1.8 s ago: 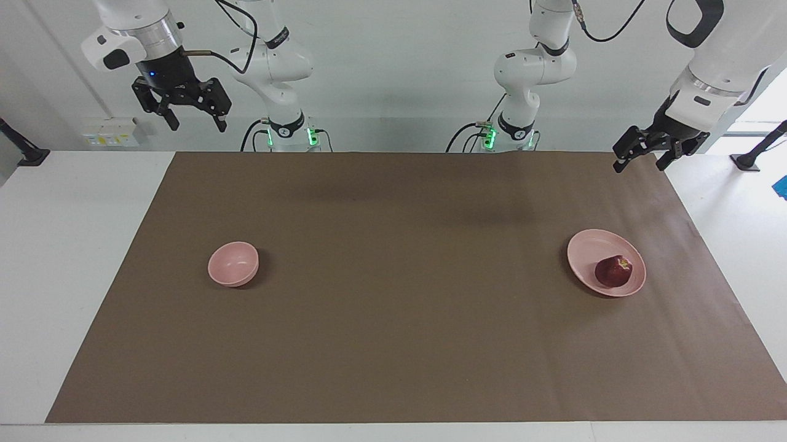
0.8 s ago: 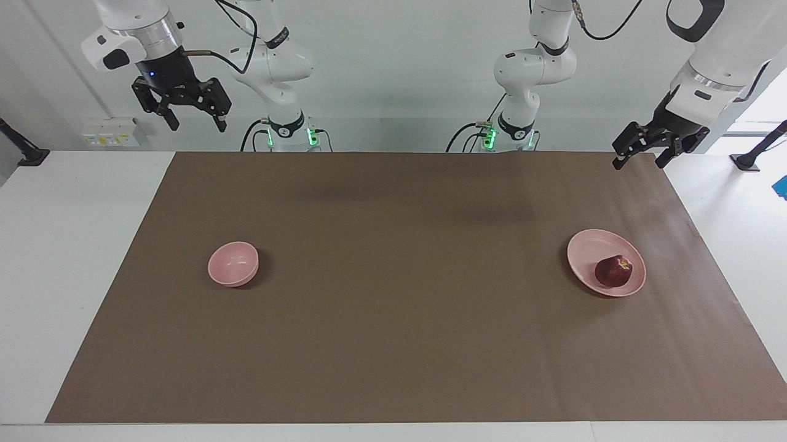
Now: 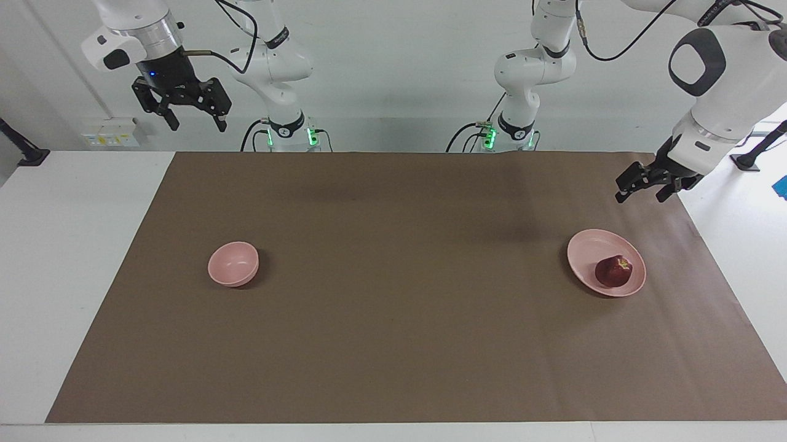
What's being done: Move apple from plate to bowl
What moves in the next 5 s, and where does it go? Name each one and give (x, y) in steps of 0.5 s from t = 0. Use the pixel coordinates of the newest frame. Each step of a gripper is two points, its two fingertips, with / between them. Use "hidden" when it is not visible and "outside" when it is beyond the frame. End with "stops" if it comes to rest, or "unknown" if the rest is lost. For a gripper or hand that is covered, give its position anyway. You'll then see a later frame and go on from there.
dark red apple: (614, 271) (614, 271) (614, 271) (614, 271) (613, 267) (603, 241) (560, 220) (506, 205) (447, 190) (384, 171) (346, 154)
robot's left gripper: (621, 201)/(659, 200) (617, 236)/(652, 235) (601, 263)/(634, 263) (599, 278)/(631, 278) (599, 274)/(625, 275) (591, 248)/(617, 250) (549, 226)/(571, 221) (492, 220)/(507, 207) (439, 214)/(446, 191) (369, 193)/(376, 165) (328, 169)/(336, 141)
robot's right gripper: (178, 127)/(221, 128) (181, 132)/(225, 133) (180, 136)/(223, 137) (179, 136)/(223, 137) (179, 136)/(223, 137) (178, 136)/(221, 138) (194, 145)/(234, 147) (208, 149)/(245, 149) (245, 158)/(266, 154) (292, 166)/(307, 153) (319, 172)/(336, 156)

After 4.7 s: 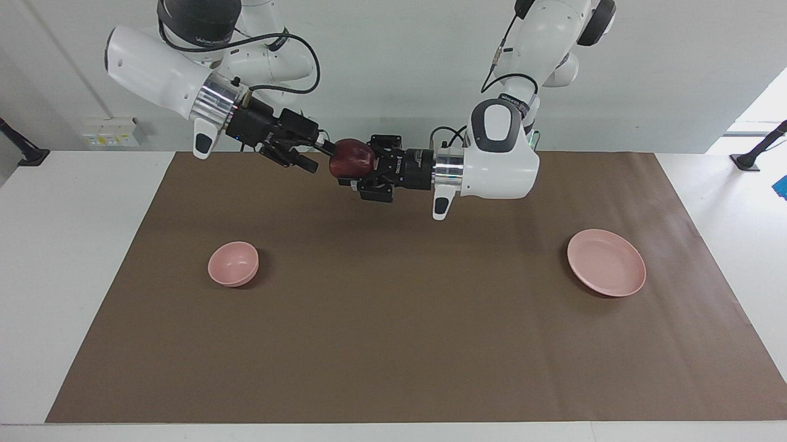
dark red apple: (352, 160) (340, 149) (337, 148) (335, 148) (335, 147) (336, 149) (330, 151) (288, 167) (248, 192) (223, 231) (224, 253)
robot's left gripper: (341, 180)/(348, 152) (327, 168)/(335, 140) (322, 166)/(330, 138) (322, 166)/(330, 138) (322, 166)/(330, 138) (325, 171)/(334, 137) (345, 192)/(351, 159) (379, 224)/(386, 195) (407, 248)/(414, 219) (434, 258)/(440, 230) (473, 251)/(496, 234)
robot's right gripper: (315, 168)/(331, 152) (319, 172)/(336, 155) (325, 164)/(343, 146) (330, 164)/(345, 150) (330, 164)/(345, 150) (331, 164)/(345, 150) (326, 166)/(341, 153) (287, 178)/(309, 169) (229, 196)/(258, 194) (205, 240)/(237, 240) (204, 256)/(235, 257)

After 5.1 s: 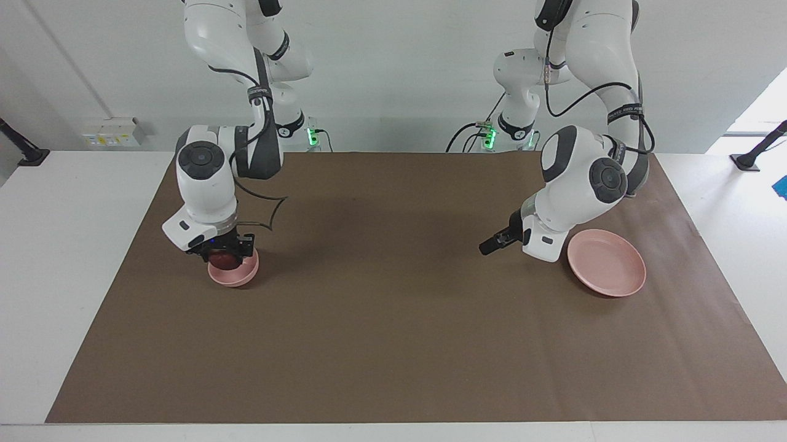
robot's left gripper: (481, 252)/(507, 237) (514, 250)/(549, 245) (561, 250)/(600, 248) (606, 216)/(648, 214) (618, 182)/(664, 179) (615, 175)/(661, 172) (611, 150)/(658, 148) (612, 150)/(657, 147) (605, 149)/(648, 149) stops
robot's right gripper: (208, 258)/(239, 260) (214, 265)/(245, 267) (215, 268)/(245, 270) (214, 269)/(244, 271) (215, 269)/(245, 271) (215, 269)/(245, 272) (211, 268)/(248, 271) (204, 260)/(243, 264) (191, 228)/(232, 234) (178, 158)/(222, 162) (185, 131)/(229, 130)

